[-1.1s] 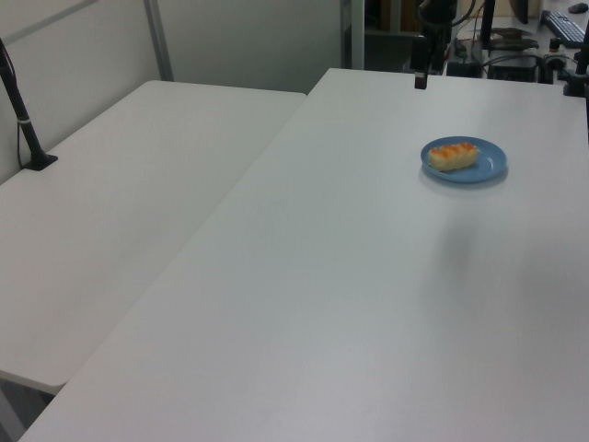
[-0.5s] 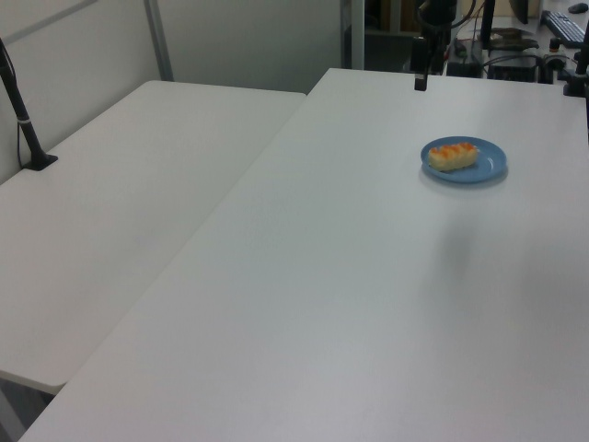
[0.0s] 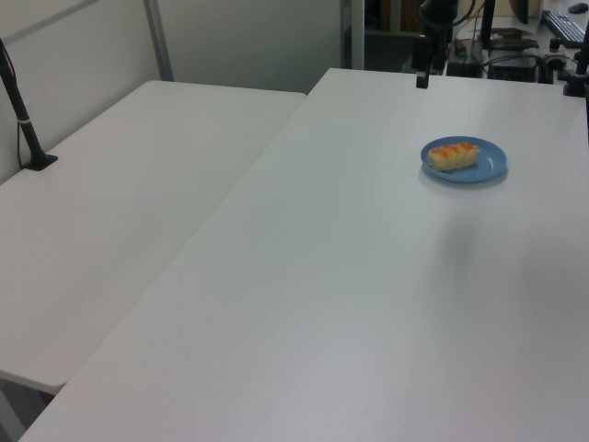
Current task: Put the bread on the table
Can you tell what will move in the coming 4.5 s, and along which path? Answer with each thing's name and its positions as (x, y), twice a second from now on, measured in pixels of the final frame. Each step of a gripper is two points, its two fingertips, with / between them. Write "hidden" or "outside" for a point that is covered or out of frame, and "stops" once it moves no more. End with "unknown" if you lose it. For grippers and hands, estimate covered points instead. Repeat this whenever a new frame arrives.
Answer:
golden bread roll: (453, 157) (453, 157) (453, 157) (453, 157) (454, 150) (450, 108) (424, 109) (408, 177) (408, 235) (412, 269)
gripper: (438, 71)/(423, 88) (471, 46)/(460, 62) (452, 102)/(456, 121) (451, 138)/(461, 159) (454, 155)/(461, 169) (454, 104)/(458, 111) (427, 113)/(426, 122) (416, 175)/(413, 187) (413, 212)/(408, 237) (417, 152)/(408, 175)

